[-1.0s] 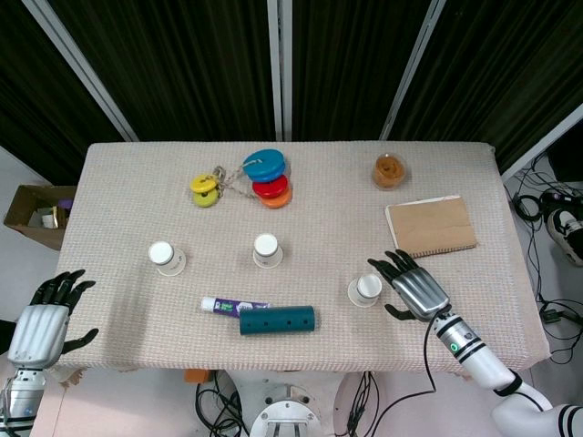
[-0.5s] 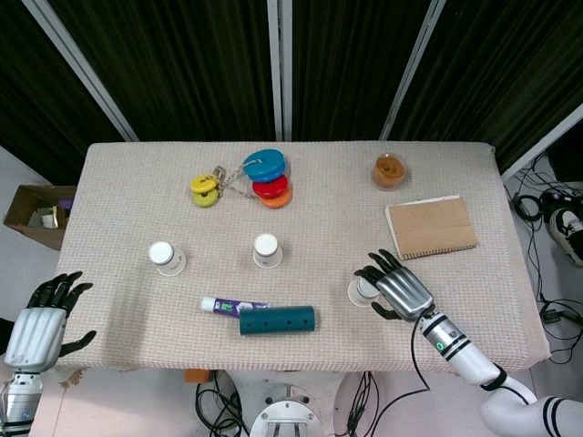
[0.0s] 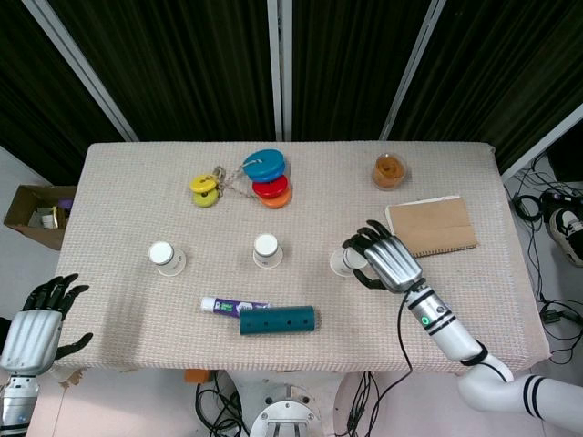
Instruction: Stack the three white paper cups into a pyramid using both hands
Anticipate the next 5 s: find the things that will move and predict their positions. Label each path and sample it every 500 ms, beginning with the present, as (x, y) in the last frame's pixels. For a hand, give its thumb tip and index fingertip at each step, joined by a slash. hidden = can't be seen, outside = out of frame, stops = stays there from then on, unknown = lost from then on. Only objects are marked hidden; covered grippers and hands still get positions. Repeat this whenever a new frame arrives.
white paper cup: (347, 260) (305, 252) (292, 252) stops
white paper cup: (167, 259) (167, 259) (167, 259) (167, 259) (167, 259) (167, 259) (167, 259) (168, 258) (186, 248) (243, 241) (272, 240)
left robot hand: (92, 335)/(88, 287) (87, 338)/(82, 290) (87, 339)/(83, 292) (88, 339)/(84, 292) (100, 324)/(98, 277) (134, 293)/(144, 248) (154, 272)/(166, 234) (159, 264)/(168, 238) (176, 256)/(182, 229) (233, 247)/(245, 220) (264, 247)/(280, 221)
right robot hand: (354, 270)/(343, 246) (310, 258)/(299, 235) (295, 259)/(283, 236) (295, 261)/(278, 231) (310, 260)/(291, 221) (398, 257)/(385, 210) (442, 271)/(436, 223) (445, 272)/(442, 223) (455, 272)/(455, 223) (464, 273)/(467, 224) (472, 275)/(476, 225)

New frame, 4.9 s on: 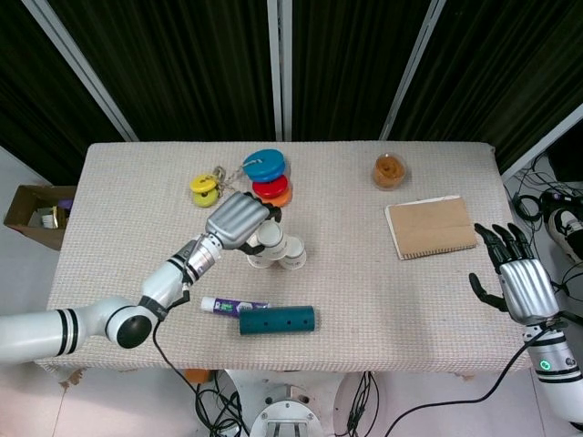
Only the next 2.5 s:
left robot hand: (263, 247)/(279, 220) (268, 248)/(283, 221) (269, 247)/(285, 221) (269, 246)/(285, 220) (267, 249)/(288, 215) (229, 233)/(244, 183)
right robot hand: (471, 274)/(475, 225) (475, 277)/(480, 228) (477, 277)/(481, 228) (479, 277)/(483, 228) (480, 277)/(484, 229) (484, 283)/(489, 237)

